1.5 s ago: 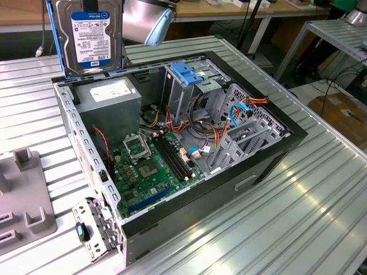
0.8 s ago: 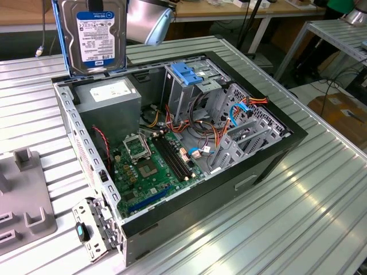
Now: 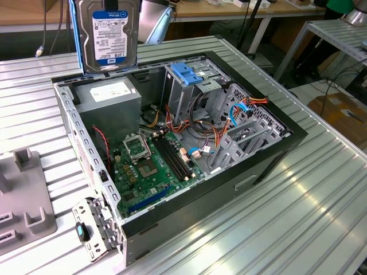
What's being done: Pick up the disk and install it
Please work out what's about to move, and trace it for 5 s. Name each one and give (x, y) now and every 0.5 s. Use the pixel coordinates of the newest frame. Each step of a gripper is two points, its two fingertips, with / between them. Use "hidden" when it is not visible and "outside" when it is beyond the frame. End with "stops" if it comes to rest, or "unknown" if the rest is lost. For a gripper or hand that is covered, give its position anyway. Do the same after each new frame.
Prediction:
hard drive in blue caddy: (107, 31) (119, 30) (132, 29) (144, 27) (157, 26) (161, 26) (161, 26) (161, 26) (164, 25) (167, 25) (170, 25)
gripper: (106, 4)/(112, 11) (118, 3)/(124, 11) (131, 3)/(137, 10) (145, 2)/(151, 9) (158, 2)/(164, 8) (162, 1)/(168, 8) (162, 1)/(168, 8) (162, 1)/(168, 8) (164, 1)/(171, 8) (169, 1)/(175, 7) (172, 1)/(178, 7)

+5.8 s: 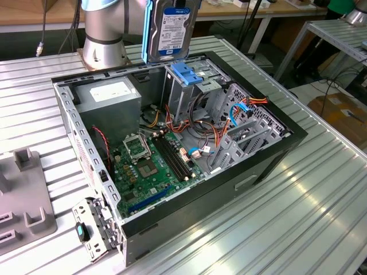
hard drive in blue caddy: (171, 25) (171, 25) (172, 24) (174, 24) (174, 24) (174, 24) (179, 24) (185, 24) (191, 23) (197, 23) (201, 23)
gripper: (173, 1)/(179, 7) (173, 1)/(179, 7) (174, 1)/(181, 7) (176, 1)/(183, 7) (176, 1)/(183, 7) (176, 1)/(183, 7) (180, 0)/(187, 7) (188, 0)/(195, 6) outside/(200, 6) outside/(208, 6) outside/(211, 5)

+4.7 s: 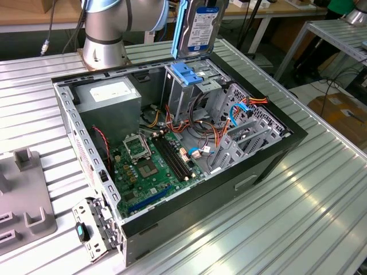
hard drive in blue caddy: (200, 23) (202, 24) (203, 25) (205, 26) (207, 27) (210, 29) (215, 33) (218, 36) (222, 40) (225, 43) (226, 43)
gripper: outside/(209, 5) outside/(212, 6) (208, 1)/(215, 7) (209, 3)/(216, 8) (209, 3)/(216, 8) (213, 6)/(220, 12) (219, 10)/(226, 16) (223, 13)/(230, 19) (226, 16)/(234, 22) (230, 18)/(237, 25) (230, 19)/(238, 25)

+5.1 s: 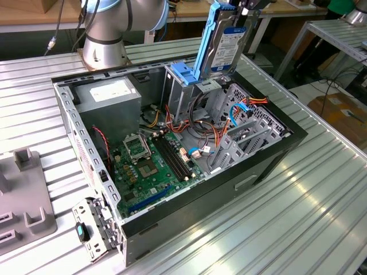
hard drive in blue caddy: (226, 44) (228, 45) (231, 48) (235, 52) (242, 57) (249, 64) (256, 72) (262, 77) (268, 82) stops
gripper: (230, 19)/(238, 25) (232, 20)/(240, 27) (235, 22)/(243, 29) (241, 26)/(249, 34) (246, 30)/(255, 38) (254, 36)/(263, 44) (264, 43)/(274, 51) (270, 47)/(280, 56) (278, 53)/(289, 62) stops

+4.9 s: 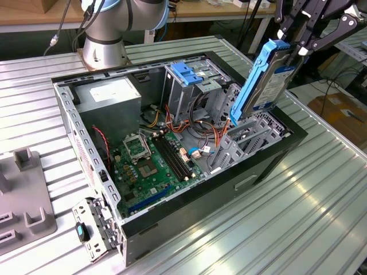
hard drive in blue caddy: (269, 84) (269, 84) (269, 84) (268, 88) (267, 92) (267, 95) (267, 97) (264, 102) (263, 105) (262, 106) (261, 108)
gripper: (279, 54)/(290, 63) (280, 54)/(290, 63) (280, 55)/(291, 64) (280, 58)/(291, 66) (278, 63)/(288, 72) (278, 67)/(289, 76) (278, 69)/(288, 78) (276, 73)/(286, 82) (274, 78)/(284, 87) (274, 78)/(284, 87) (272, 81)/(282, 90)

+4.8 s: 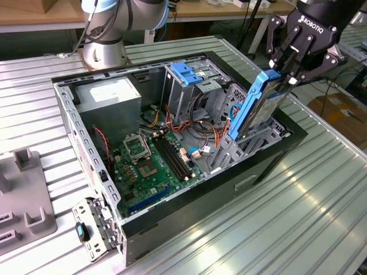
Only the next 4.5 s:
hard drive in blue caddy: (261, 108) (260, 110) (258, 112) (256, 116) (254, 120) (251, 124) (247, 131) (245, 134) (244, 137) (242, 140)
gripper: (272, 80)/(282, 89) (272, 81)/(281, 90) (270, 85)/(279, 93) (267, 89)/(277, 98) (264, 95)/(273, 103) (261, 99)/(270, 107) (258, 104)/(267, 112) (254, 111)/(262, 119) (252, 115)/(260, 123) (252, 116)/(259, 124)

